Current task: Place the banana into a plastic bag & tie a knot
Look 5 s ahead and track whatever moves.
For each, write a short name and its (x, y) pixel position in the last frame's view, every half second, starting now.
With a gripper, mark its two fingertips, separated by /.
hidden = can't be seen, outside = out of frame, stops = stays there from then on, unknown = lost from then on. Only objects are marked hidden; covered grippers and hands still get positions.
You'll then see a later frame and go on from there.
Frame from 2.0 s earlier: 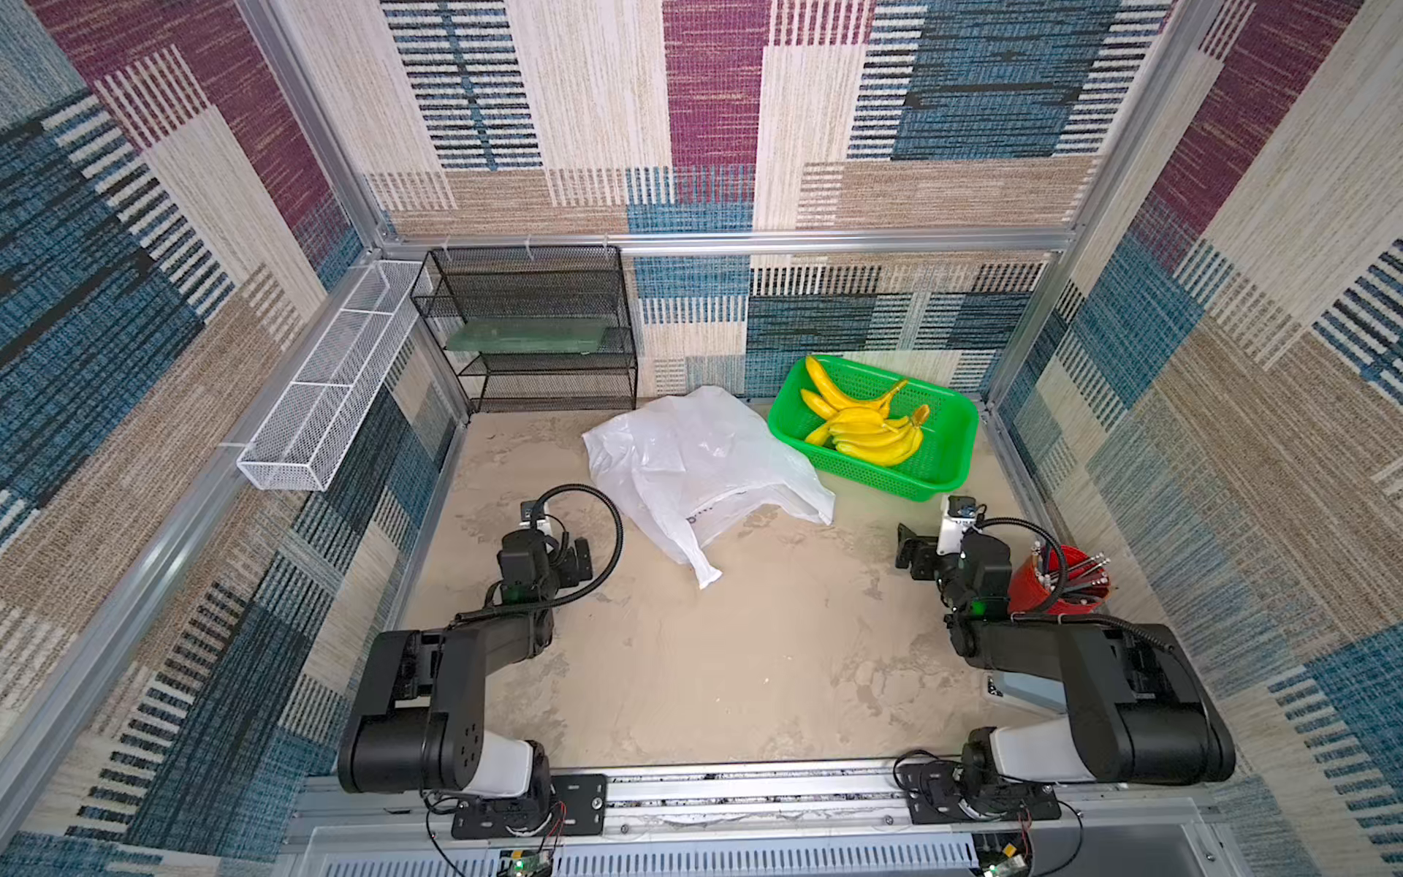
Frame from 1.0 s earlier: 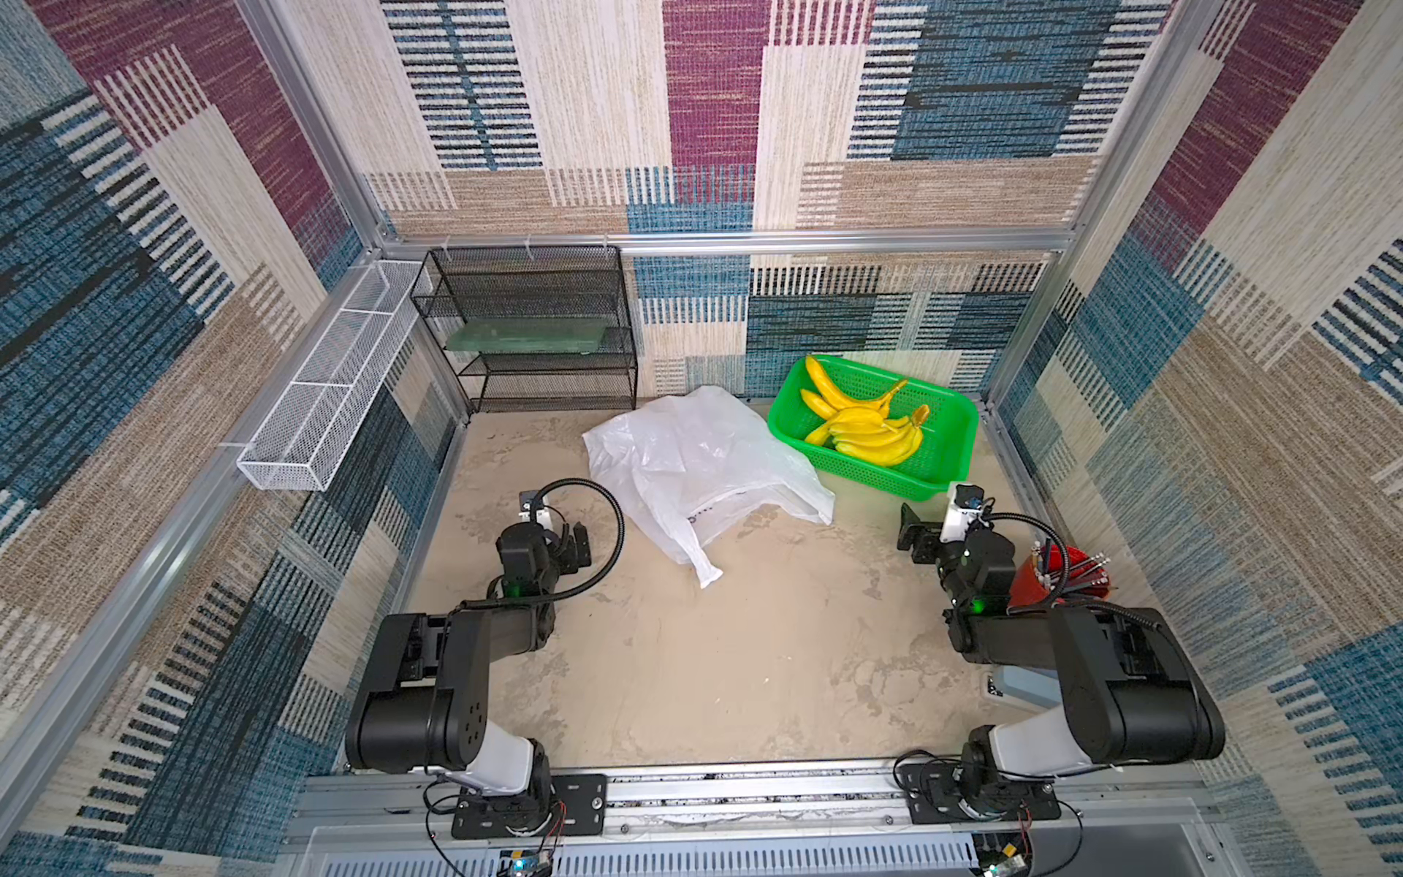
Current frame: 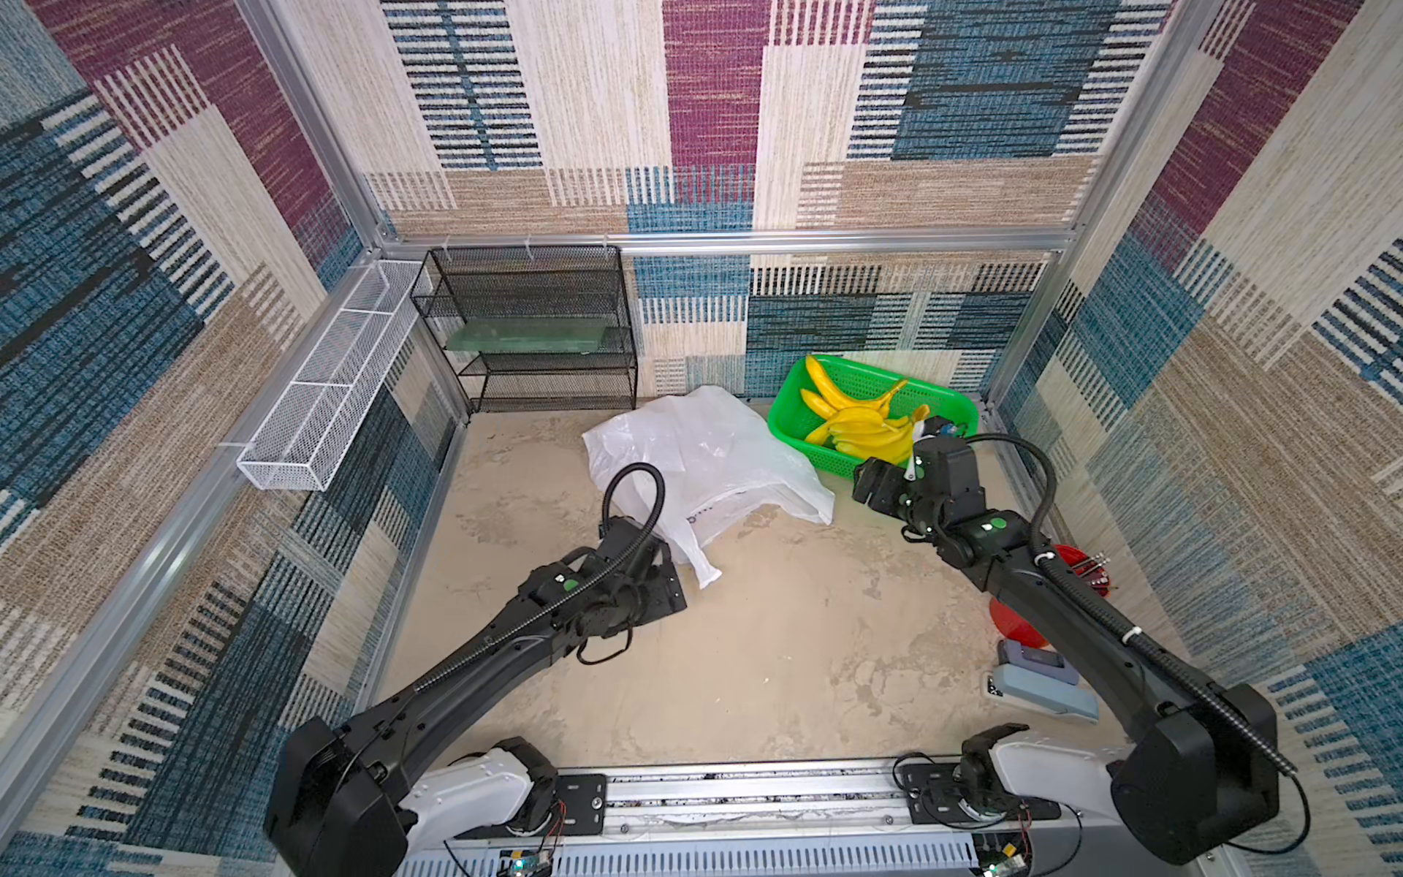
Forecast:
yellow banana bunch: (881, 436) (881, 436) (881, 436) (881, 436) (881, 436) (883, 436) (892, 434) (855, 445) (813, 461) (769, 480) (726, 499)
single yellow banana: (844, 425) (844, 425) (844, 425) (844, 425) (844, 425) (844, 424) (842, 414) (851, 435) (857, 444) stops
robot's left gripper: (631, 607)/(678, 588) (675, 610)/(718, 596) (705, 572)/(710, 570) (682, 532)/(683, 531) (680, 524)/(681, 523) (682, 530)/(683, 530) (683, 531)/(683, 531) (682, 533)/(682, 533) (678, 546)/(679, 545) (687, 560)/(687, 560) (706, 545)/(707, 545)
robot's right gripper: (858, 469)/(904, 486) (833, 497)/(873, 510) (833, 497)/(870, 510) (845, 464)/(879, 478) (913, 414)/(948, 436) (916, 409)/(945, 421) (937, 411)/(941, 412) (962, 383)/(967, 385) (790, 495)/(794, 495) (770, 480)/(774, 481) (741, 484)/(745, 485)

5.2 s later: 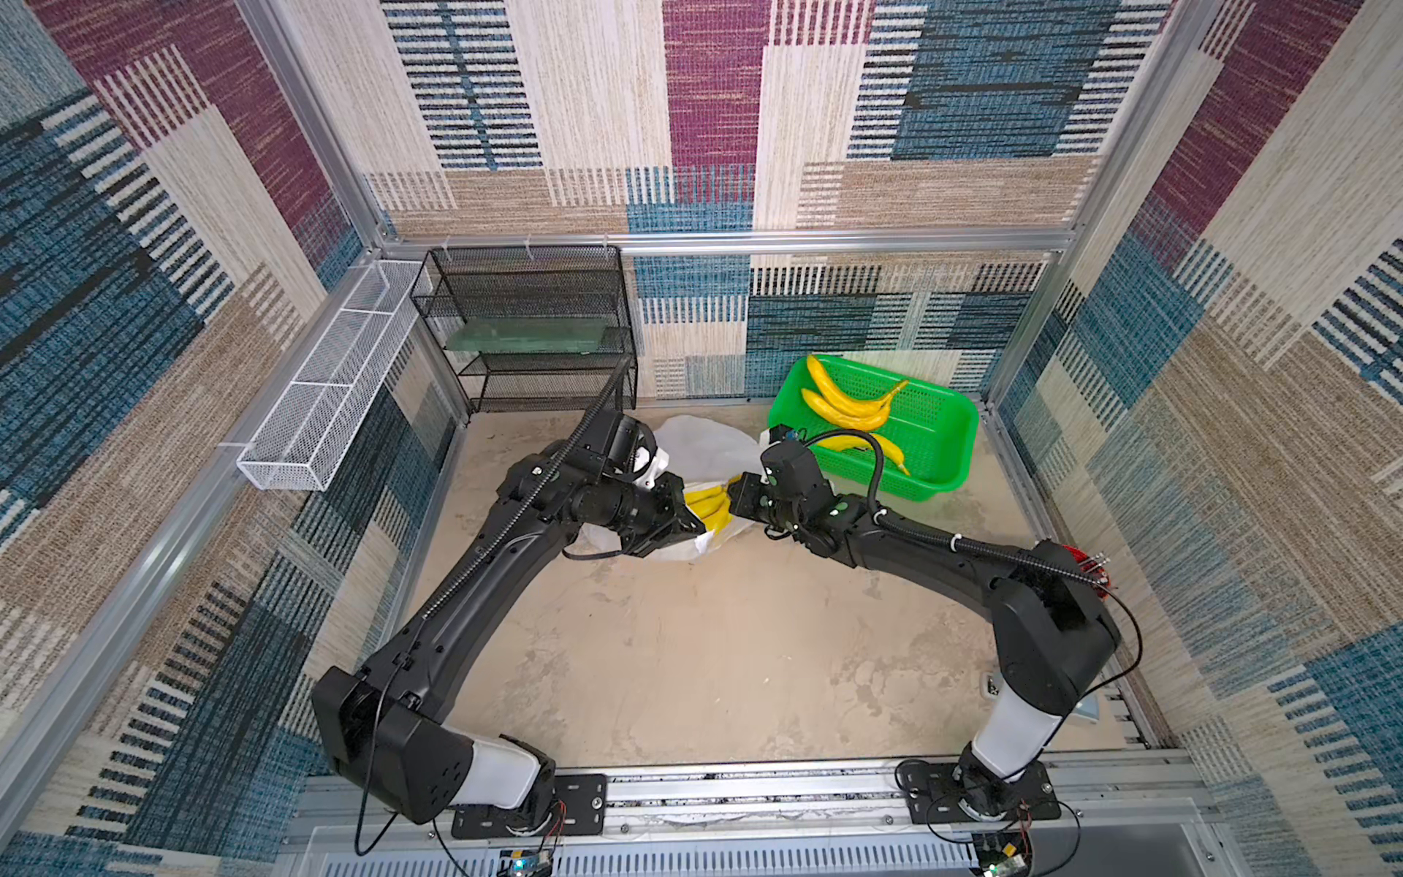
white plastic bag: (688, 485) (688, 478) (685, 476) (682, 472) (694, 473) (710, 481) (701, 474) (724, 495) (728, 502) (729, 509) (730, 513)
yellow banana bunch: (708, 506) (703, 482) (690, 470) (684, 472) (709, 478) (740, 487) (728, 485) (741, 508) (740, 518) stops
robot's left gripper: (704, 531)/(705, 530) (705, 489)/(705, 489) (700, 506)/(701, 506) (690, 502)/(690, 502) (640, 510)/(640, 509) (648, 494)/(648, 493) (648, 488)/(649, 488) (649, 487)/(650, 486) (650, 488)/(650, 488) (657, 545)/(657, 545) (654, 544)/(655, 543)
robot's right gripper: (731, 487)/(734, 488) (722, 460)/(725, 461) (690, 452)/(694, 453) (683, 431)/(726, 442) (780, 447)/(828, 470) (801, 465)/(850, 485) (691, 473)/(742, 471) (660, 443)/(688, 449) (739, 389)/(767, 405) (915, 414)/(939, 440) (884, 434)/(924, 439)

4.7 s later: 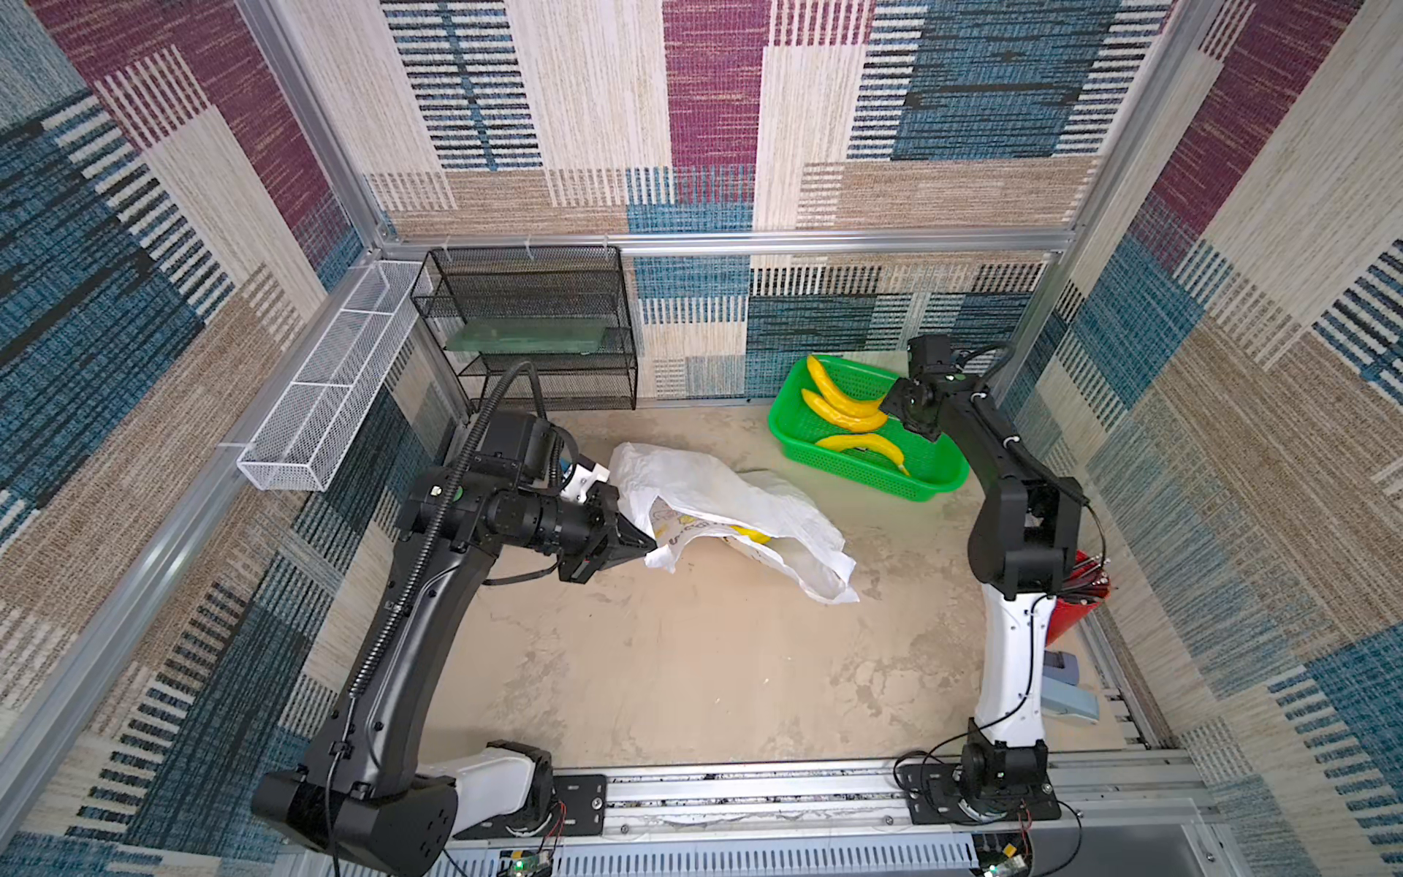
yellow banana bunch: (846, 401) (846, 401) (846, 401) (846, 402) (839, 410) (850, 424) (867, 433) (872, 434) (871, 435) (876, 438) (895, 459)
single yellow banana: (866, 447) (866, 447) (855, 449) (855, 450) (851, 457) (850, 458) (861, 463) (864, 465) (866, 465) (877, 466) (882, 478)
robot's right gripper: (894, 404)/(925, 422) (885, 441)/(925, 444) (882, 443)/(924, 445) (876, 420)/(903, 440) (852, 426)/(860, 460) (867, 437)/(869, 467) (890, 386)/(903, 425) (912, 409)/(930, 445) (909, 411)/(917, 445) (910, 423)/(912, 437) (922, 427)/(923, 429)

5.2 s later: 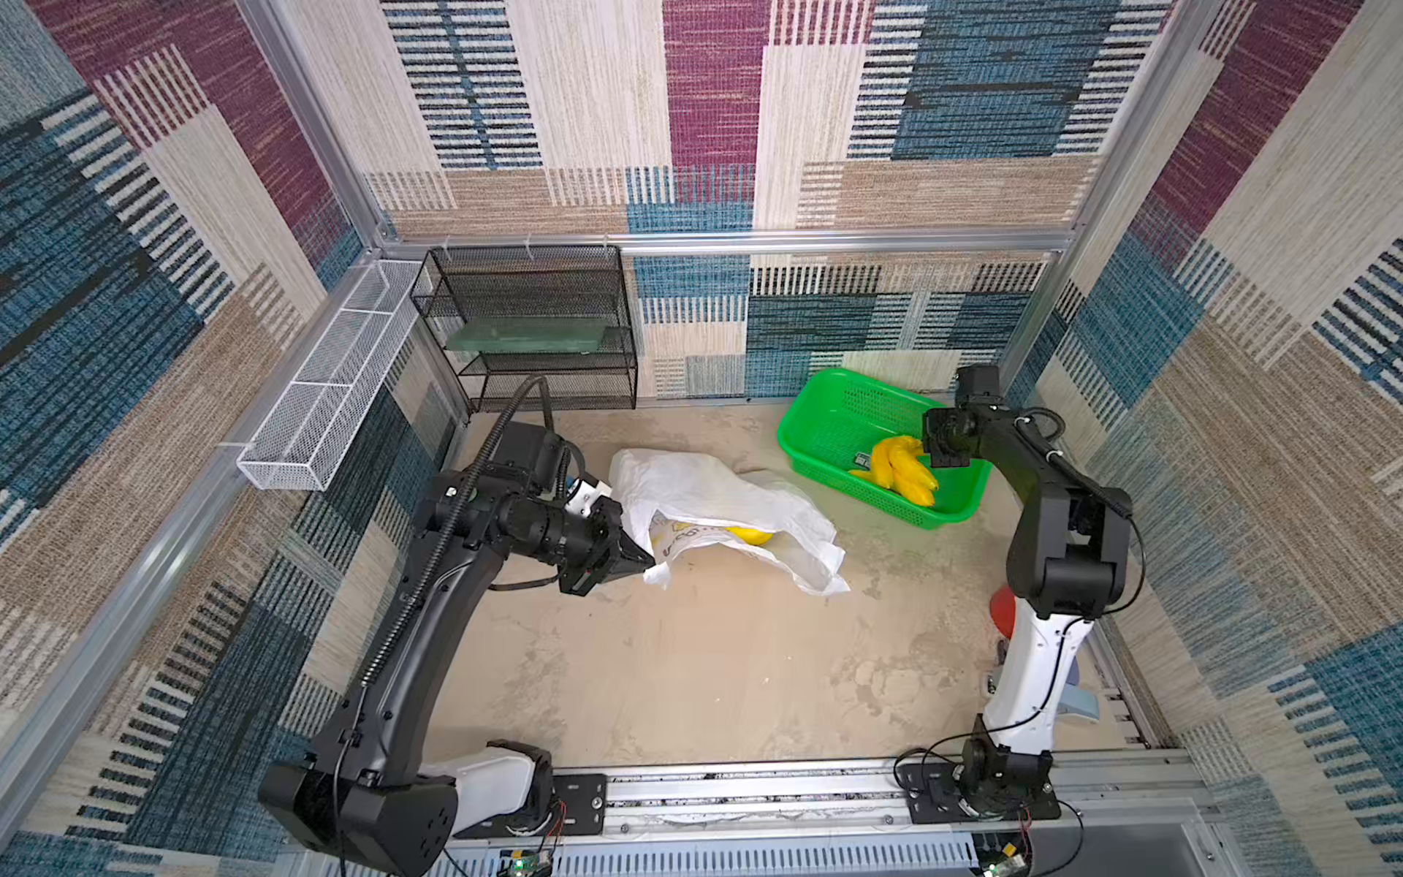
white plastic bag: (726, 515) (724, 518) (719, 528) (711, 543) (715, 551) (719, 555) (722, 549) (730, 535) (712, 520) stops
yellow banana bunch: (903, 467) (874, 461) (803, 515) (733, 639) (727, 635) (732, 590) (721, 540) (715, 515) (696, 499) stops
robot's left gripper: (654, 564)/(655, 564) (651, 578)/(652, 578) (646, 598)/(647, 598) (644, 632)/(644, 632) (642, 662)/(643, 662) (667, 659)/(667, 659) (706, 599)/(707, 599) (714, 535)/(714, 535) (683, 512)/(683, 512) (678, 524)/(679, 523) (675, 529)/(675, 528)
robot's right gripper: (925, 441)/(925, 443) (906, 387)/(906, 390) (774, 449)/(775, 451) (688, 600)/(690, 601) (681, 585)/(682, 586) (697, 533)/(699, 535) (695, 477)/(696, 479) (697, 475)/(698, 481) (708, 439)/(728, 488) (900, 449)/(910, 493) (898, 464)/(897, 505)

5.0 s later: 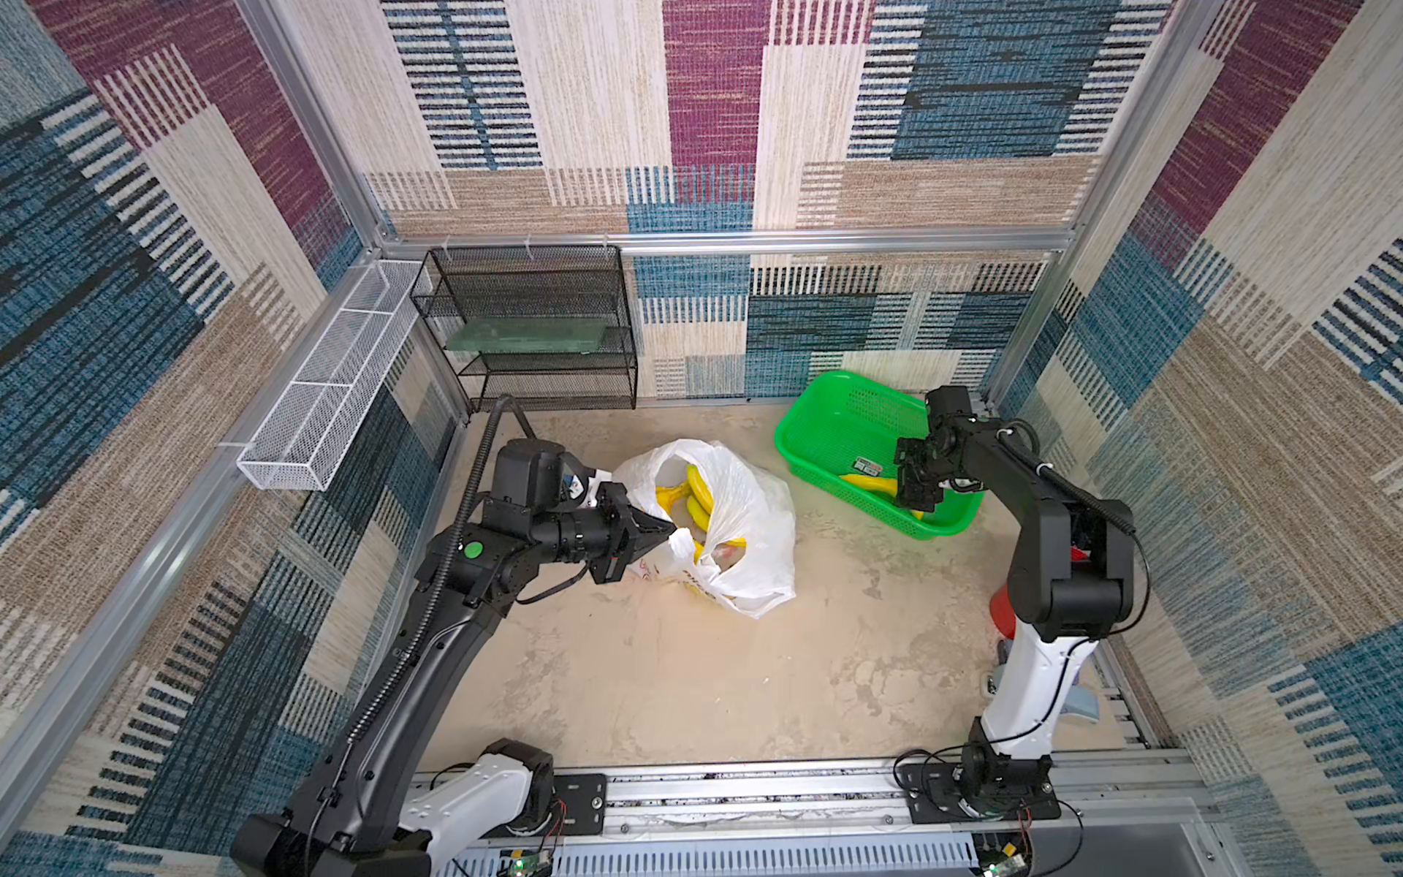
yellow banana bunch: (719, 539) (708, 517) (706, 513) (713, 526) (715, 528) hidden (707, 526) (709, 527) hidden hidden hidden
yellow banana bunch: (688, 502) (683, 511) (680, 519) (676, 539) (671, 542) (679, 545) stops
single yellow banana: (886, 491) (889, 497) (898, 466) (779, 494) (695, 578) (674, 580) (669, 531) (670, 527) (669, 531) (669, 539) (677, 545)
robot's left gripper: (675, 529)/(675, 528) (670, 526)/(670, 525) (666, 536)/(667, 535) (639, 588)/(639, 587) (643, 584)/(643, 583) (648, 592)/(649, 592) (658, 568)/(658, 567) (665, 548)/(665, 548) (657, 564)/(657, 563) stops
robot's right gripper: (898, 464)/(897, 505) (895, 477)/(891, 509) (907, 458)/(906, 471) (797, 432)/(804, 445) (664, 523)/(675, 529) (664, 527)/(675, 533) (670, 474)/(687, 491) (679, 468)/(720, 487) (703, 561)/(733, 533) (698, 577)/(731, 538) (708, 527)/(710, 525)

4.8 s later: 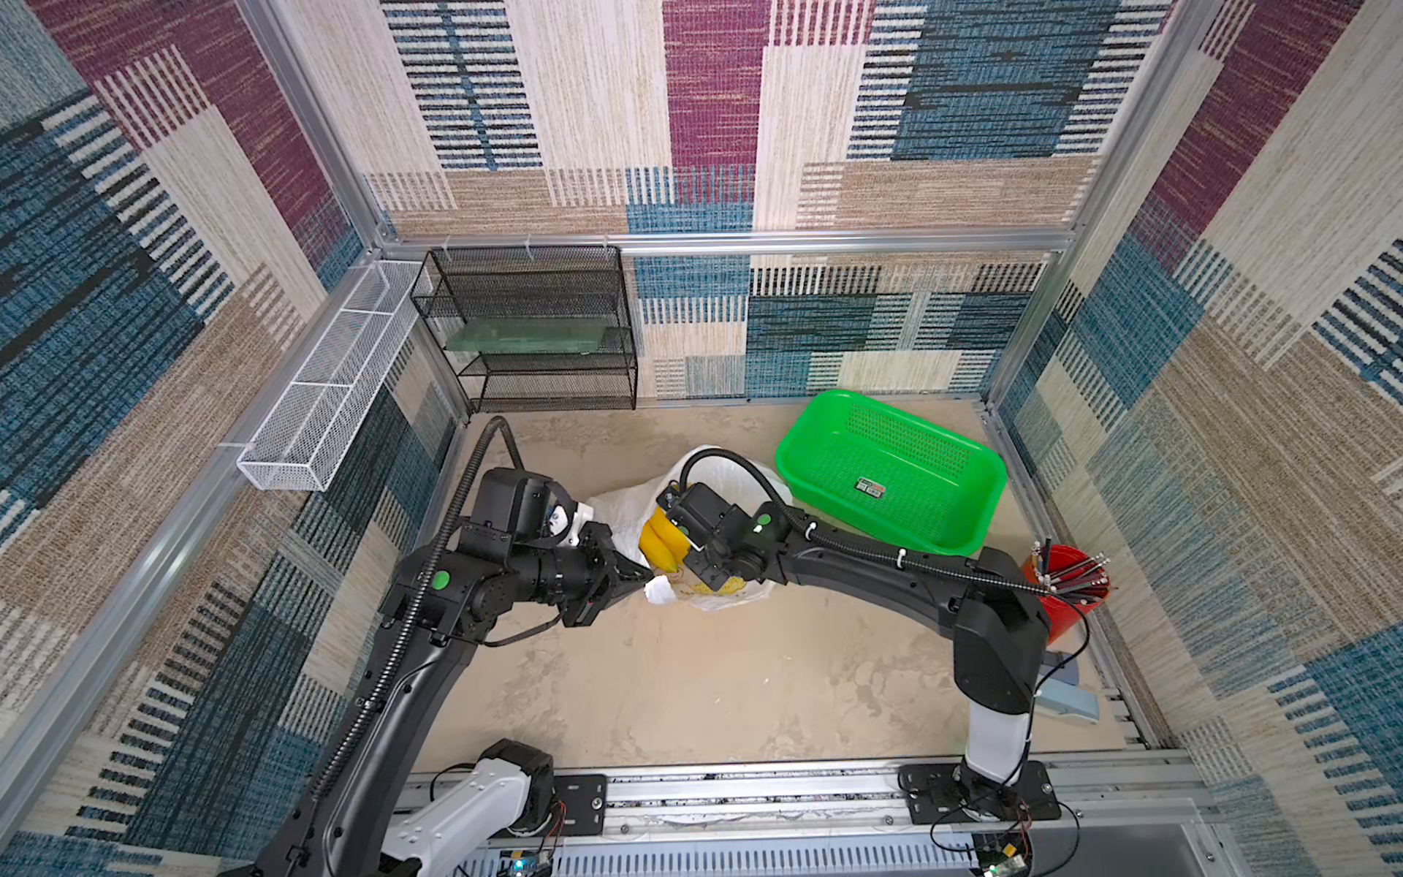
white plastic bag: (695, 528) (693, 519) (691, 544) (689, 565) (690, 574) (691, 576) (689, 577) (739, 535) (748, 528) (744, 539) (737, 553)
yellow banana bunch: (677, 544) (701, 529) (695, 544) (719, 558) (723, 559) (723, 559) (723, 559) (742, 540) hidden (739, 544) (745, 555)
single yellow banana: (669, 544) (689, 547) hidden hidden hidden hidden hidden hidden hidden hidden (748, 550)
robot's left gripper: (652, 576)/(653, 575) (651, 535)/(652, 535) (637, 471)/(637, 470) (644, 484)/(644, 484) (644, 489)/(645, 488) (645, 489)/(645, 489) (645, 489)/(645, 488) (633, 451)/(633, 451) (630, 440)/(631, 439) (642, 444)/(642, 443) (642, 439)/(643, 438)
robot's right gripper: (705, 551)/(714, 541) (745, 481)/(747, 480) (798, 383)/(799, 382) (794, 451)/(836, 451) (799, 460)/(848, 474) (790, 488)/(837, 499) (816, 505)/(818, 506) (840, 407)/(841, 408) (867, 386)/(869, 387) (833, 415)/(839, 418) (737, 478)/(782, 441)

